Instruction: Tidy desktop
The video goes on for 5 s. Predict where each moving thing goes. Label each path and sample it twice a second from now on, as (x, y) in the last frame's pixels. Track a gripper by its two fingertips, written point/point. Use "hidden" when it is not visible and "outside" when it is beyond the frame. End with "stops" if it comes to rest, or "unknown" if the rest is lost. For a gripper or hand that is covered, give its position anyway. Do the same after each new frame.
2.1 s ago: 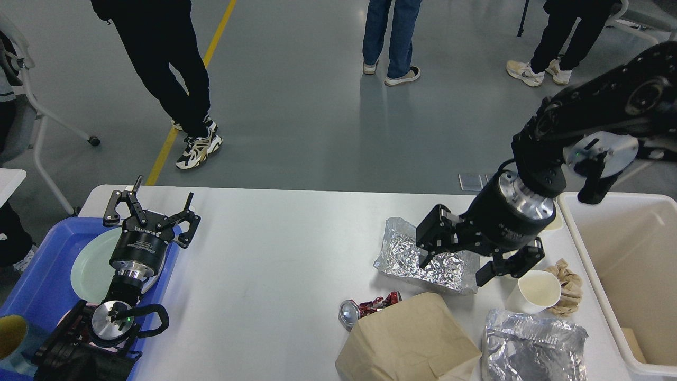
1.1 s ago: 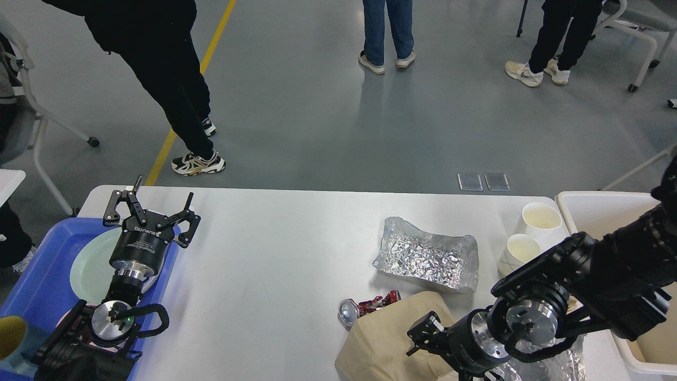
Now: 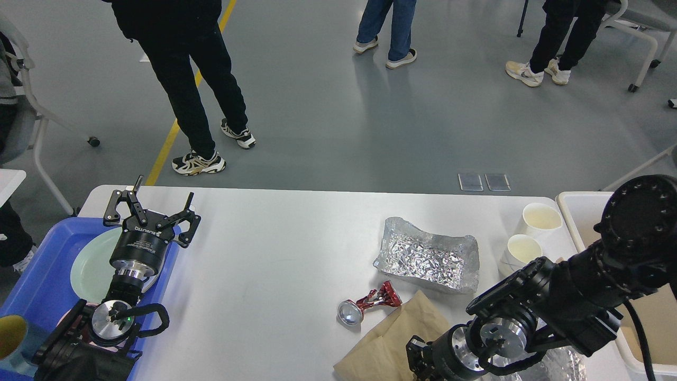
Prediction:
brown paper bag: (404, 351) (412, 322) (453, 254) (499, 186) (579, 172) (655, 184) (651, 242) (647, 281) (643, 295) (633, 310) (624, 320)
robot's right gripper: outside (412, 378)/(412, 378) (443, 321)/(443, 321) (519, 212)/(519, 212) (635, 171)/(635, 171) outside outside (660, 309)/(660, 309) (638, 317)/(669, 339) (646, 296)/outside (648, 254)/outside

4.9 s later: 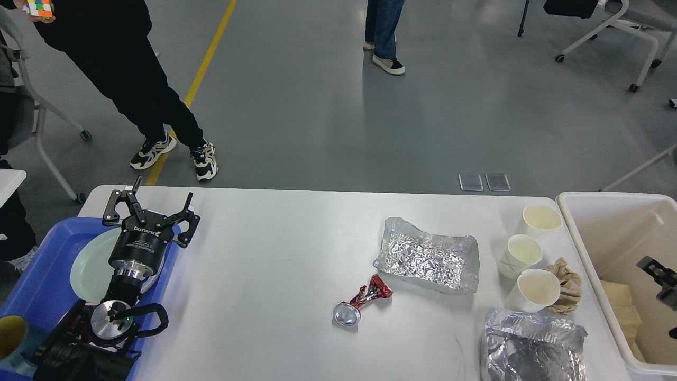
robot's right gripper: (653, 266)/outside (591, 195)/(642, 217) (499, 151)/(563, 158) (460, 179)/(525, 183) (462, 174)/(524, 181) (464, 178)/(526, 186) (490, 224)/(544, 235) (528, 271)/(578, 284) (532, 288)/(579, 301) (536, 293)/(559, 302) (539, 308)/(539, 308)

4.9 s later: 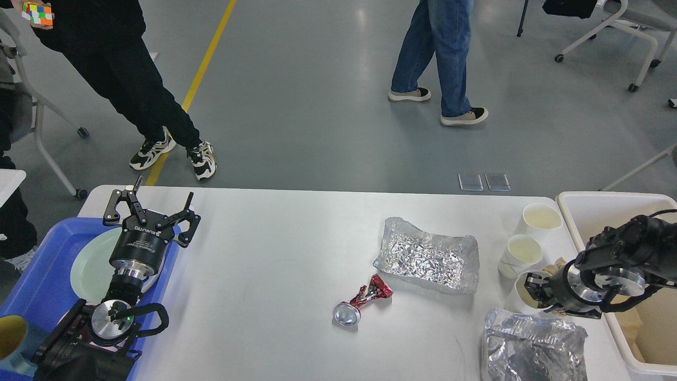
white paper cup: (532, 293) (526, 289) (518, 251) (531, 193) (584, 177) (648, 165) hidden (658, 301) (648, 318) (640, 338) (632, 343)
robot's right gripper: (543, 307)/(543, 307) (534, 302)/(534, 302) (528, 262)/(528, 262) (545, 203)/(545, 203) (602, 190)/(602, 190) outside outside outside (665, 316)/(665, 316) (649, 299)/outside (649, 290)/outside

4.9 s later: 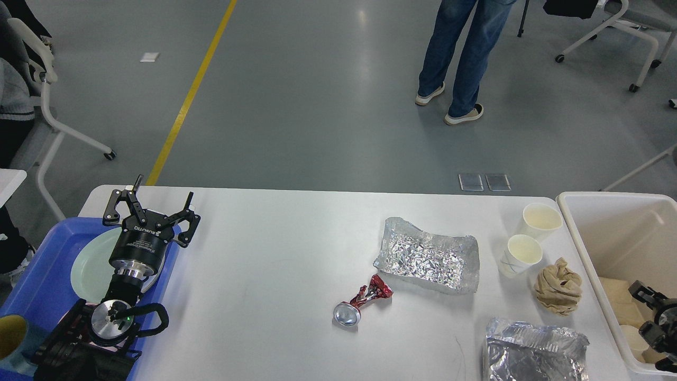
robot's right gripper: (650, 293)/outside (620, 250)/(666, 275) (555, 185)/(611, 198) (513, 191)/(583, 198) (510, 200)/(580, 205) (506, 214)/(574, 220) (514, 200)/(568, 210) (522, 208)/(561, 231) (536, 218)/(571, 242) (540, 231)/(564, 251) (550, 241)/(550, 241)

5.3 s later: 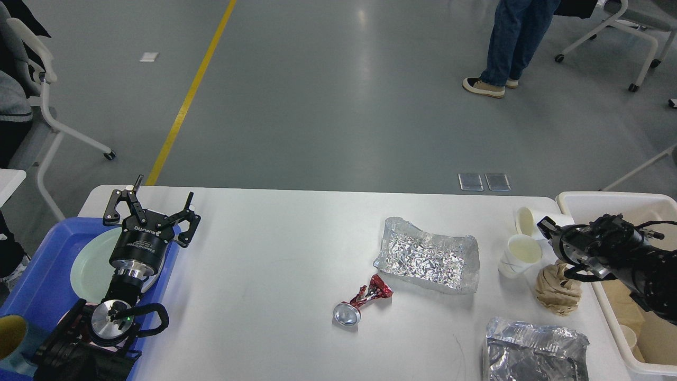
robot's right gripper: (553, 242)/(553, 242) (536, 218)/(568, 246) (538, 213)/(578, 236) (527, 160)/(583, 175) (518, 181)/(583, 193) (521, 190)/(579, 202) (522, 232)/(568, 247) (518, 244)/(554, 258) (520, 248)/(547, 259) (526, 260)/(527, 261) (526, 259)/(526, 259)

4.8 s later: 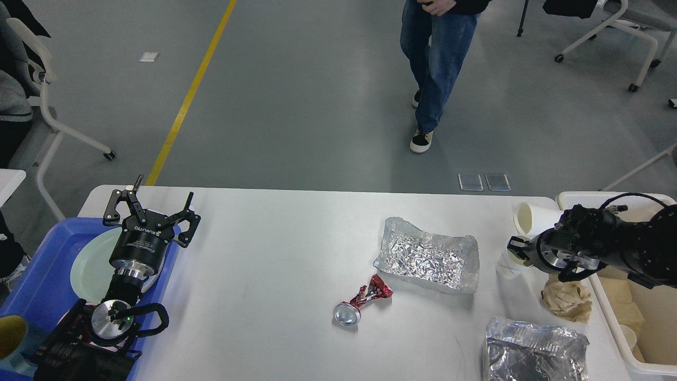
white paper cup with blue lines: (517, 258) (521, 251) (543, 206) (571, 198) (624, 185) hidden hidden (657, 321) (651, 342) hidden hidden
robot's right gripper: (527, 263)/(527, 263) (530, 255)/(530, 255) (555, 210)/(555, 210) (561, 209)/(561, 209) (637, 192)/(637, 192) outside outside (676, 324)/(676, 324) (654, 317)/outside (665, 308)/outside (639, 241)/outside

